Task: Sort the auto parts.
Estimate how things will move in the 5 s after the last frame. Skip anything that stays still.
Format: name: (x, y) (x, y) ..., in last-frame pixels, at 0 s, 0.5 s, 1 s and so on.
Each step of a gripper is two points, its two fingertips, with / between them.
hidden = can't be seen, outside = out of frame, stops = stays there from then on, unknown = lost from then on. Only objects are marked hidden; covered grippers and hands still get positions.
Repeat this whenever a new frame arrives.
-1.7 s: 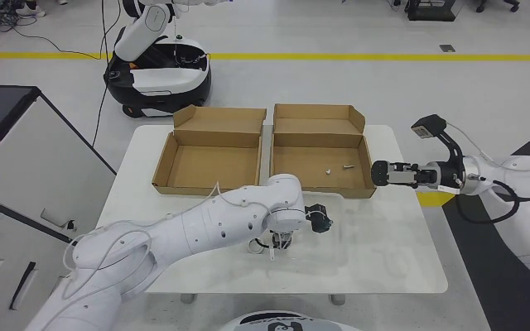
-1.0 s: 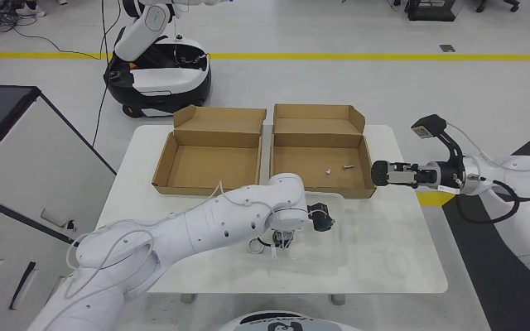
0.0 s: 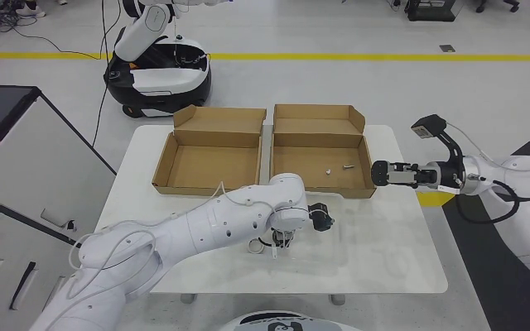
steel flange with four bolt holes: (282, 240) (282, 240) (282, 240) (282, 240) (282, 240) (282, 240) (282, 240) (283, 238) (285, 235) (287, 231) (290, 230)
robot's left gripper: (280, 232)/(281, 243) (280, 231)/(281, 244) (279, 231)/(280, 243) (279, 228)/(281, 248) (279, 225)/(282, 250) (279, 224)/(282, 252) (280, 234)/(281, 243) (279, 230)/(281, 247) (281, 235)/(282, 243) (285, 224)/(286, 233) (288, 224)/(288, 232)

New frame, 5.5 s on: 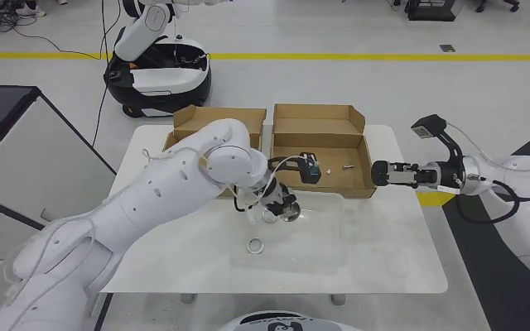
steel flange with four bolt holes: (290, 212) (292, 214) (294, 224) (299, 231) (296, 233) (283, 201) (238, 171) (172, 167) (166, 155) (208, 149) (180, 149)
robot's left gripper: (288, 207)/(289, 215) (292, 210)/(292, 218) (293, 218)/(291, 228) (308, 226)/(303, 238) (300, 234)/(285, 249) (294, 205)/(279, 219) (254, 152)/(232, 166) (188, 161)/(154, 174) (173, 140)/(138, 152) (246, 149)/(224, 160) (185, 138)/(154, 149)

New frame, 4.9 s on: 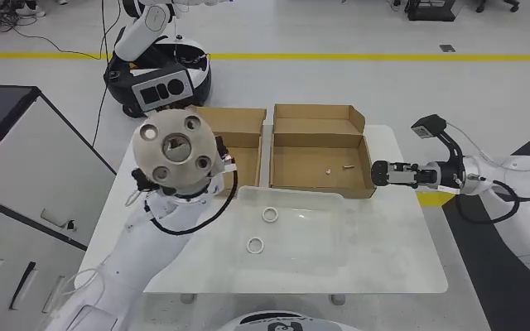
steel flange with four bolt holes: (175, 148) (211, 154) (246, 167) (195, 162) (192, 163) (257, 137) (280, 128) (278, 125) (275, 121) (273, 118) (261, 111)
robot's left gripper: (195, 140)/(165, 151) (210, 142)/(183, 153) (256, 159)/(235, 170) (211, 153)/(183, 165) (209, 154)/(180, 165) (266, 131)/(247, 139) (284, 126)/(275, 130) (279, 103)/(279, 105) (272, 114)/(275, 116) (271, 116)/(275, 118) (257, 111)/(263, 110)

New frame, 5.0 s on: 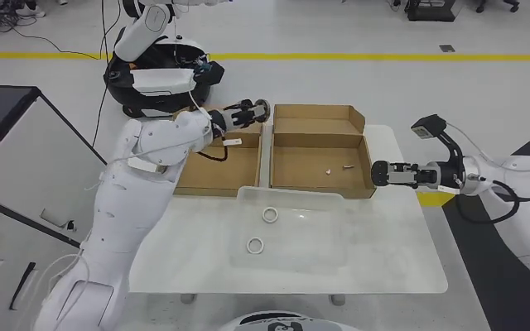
steel flange with four bolt holes: (261, 111) (241, 126) (236, 144) hidden hidden hidden (234, 166) (234, 166) (234, 166) hidden hidden
robot's left gripper: (257, 111)/(263, 110) (232, 123)/(240, 123) (231, 142)/(238, 143) (229, 155)/(236, 156) (229, 159)/(236, 161) (224, 158)/(240, 162) (211, 145)/(249, 154) (214, 138)/(257, 151) (226, 141)/(266, 160) (253, 158)/(276, 201) (266, 174)/(279, 224)

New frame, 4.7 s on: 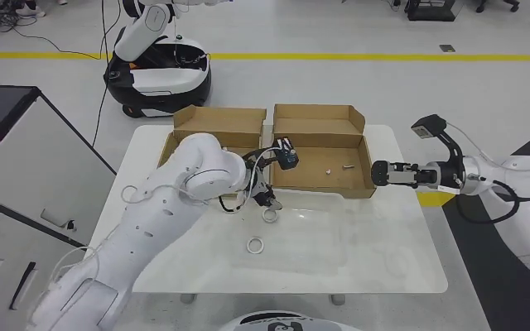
silver metal ring: (270, 214) (270, 214) hidden hidden (270, 214) (270, 214) hidden hidden hidden (272, 232) (274, 242)
robot's left gripper: (262, 164)/(280, 212) (267, 176)/(278, 226) (279, 190)/(282, 244) (273, 203)/(272, 247) (270, 208)/(268, 231) (269, 207)/(269, 225) (269, 206)/(270, 223) (269, 206)/(270, 220) (270, 207)/(271, 228) (274, 211)/(274, 242) (273, 225)/(273, 248)

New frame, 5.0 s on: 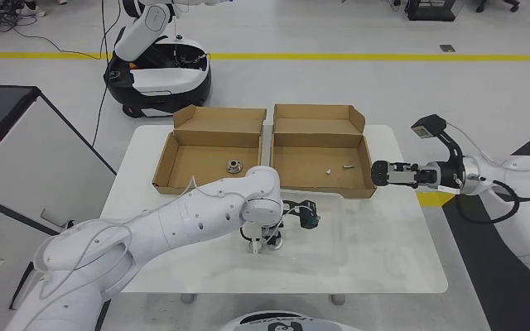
silver metal ring: (274, 242) (274, 242) (274, 242) (274, 242) (279, 227) (283, 216) (287, 211) (301, 212) (306, 218) (294, 205) (284, 194)
robot's left gripper: (273, 225)/(273, 248) (272, 225)/(273, 246) (272, 225)/(273, 245) (272, 228)/(273, 244) (278, 226)/(278, 226) (282, 205)/(282, 206) (285, 204)/(285, 204) (309, 211)/(309, 212) (316, 214)/(316, 215) (319, 181)/(318, 181) (296, 178)/(295, 179)

